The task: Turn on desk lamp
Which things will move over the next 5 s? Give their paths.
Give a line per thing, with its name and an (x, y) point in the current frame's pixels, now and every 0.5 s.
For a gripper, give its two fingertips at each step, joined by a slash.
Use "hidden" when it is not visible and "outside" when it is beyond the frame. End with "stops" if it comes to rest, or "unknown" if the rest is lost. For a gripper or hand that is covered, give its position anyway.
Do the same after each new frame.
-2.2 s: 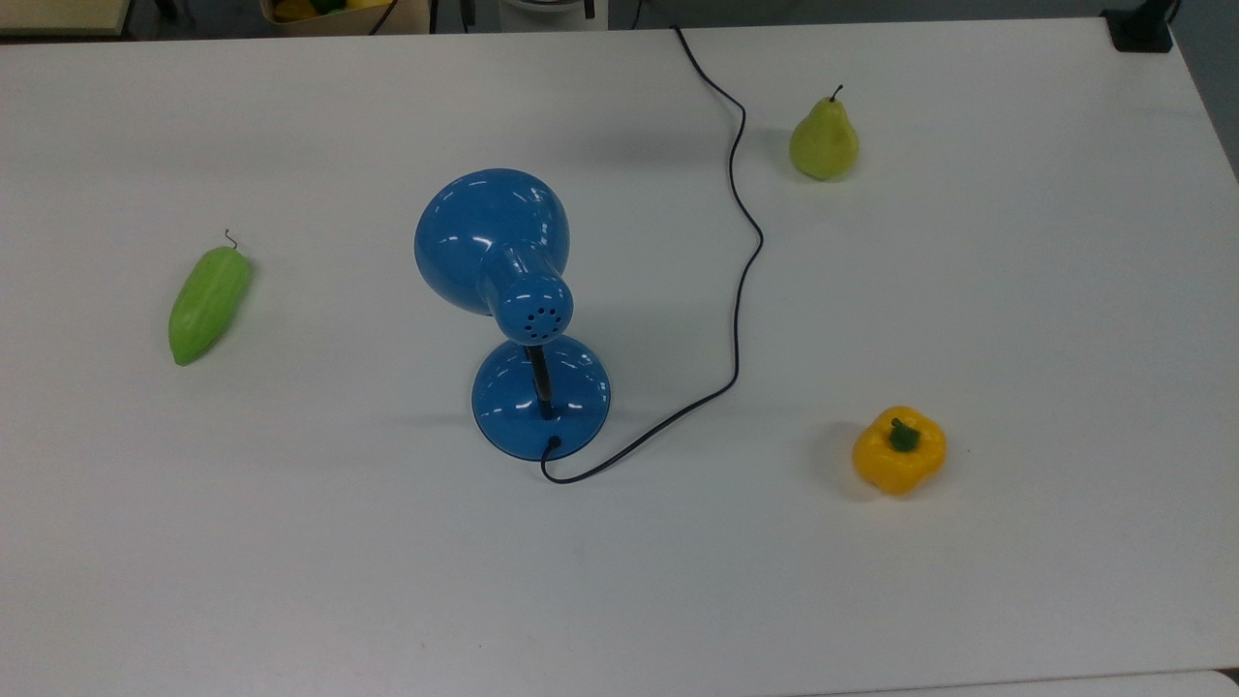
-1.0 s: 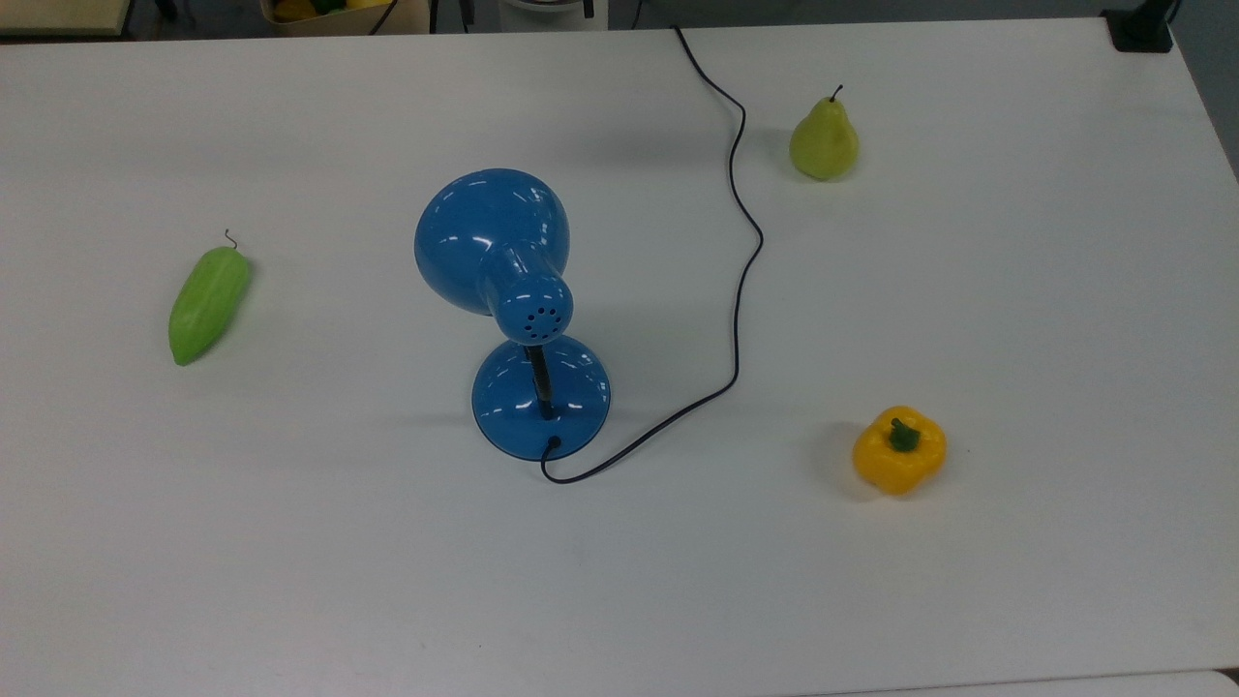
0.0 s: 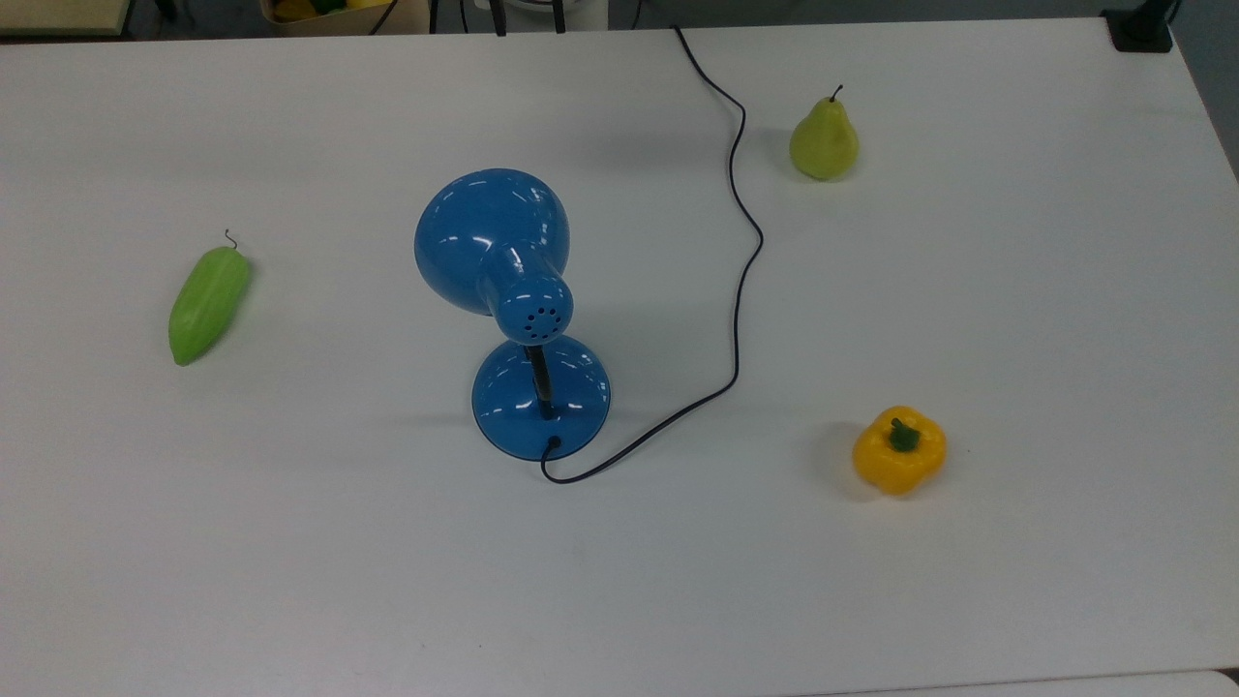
black two-finger robot gripper: (501, 31)/(560, 29) (519, 34)/(543, 33) (530, 36)/(541, 36) (534, 41)/(543, 41) (537, 75)/(546, 75) (537, 142)/(547, 141) (536, 213)/(545, 211) (532, 277)/(542, 275) (528, 319)/(538, 317) (523, 346)/(532, 344) (521, 356)/(530, 354)

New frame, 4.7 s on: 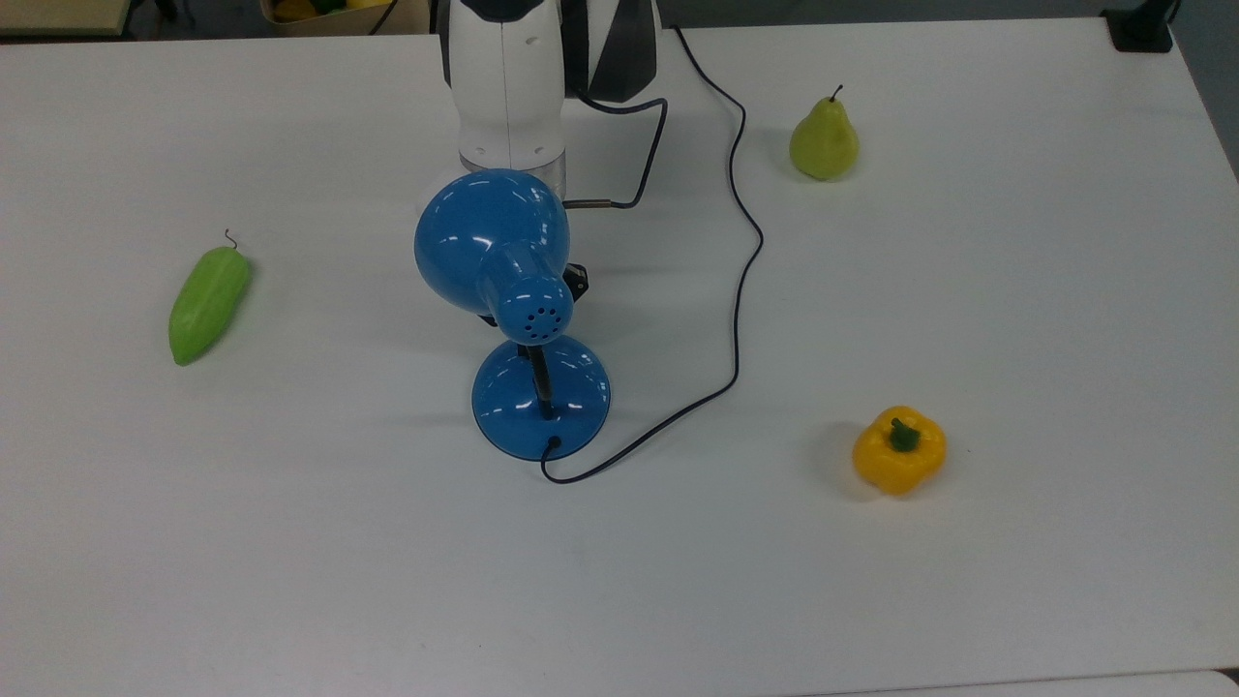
black two-finger robot gripper: (521, 354)/(530, 352) (521, 356)/(530, 354) (521, 357)/(530, 355) (521, 359)/(530, 357) (521, 360)/(530, 358) (517, 353)/(527, 352) (509, 301)/(519, 301) (491, 187)/(518, 187) (459, 71)/(554, 70) outside outside

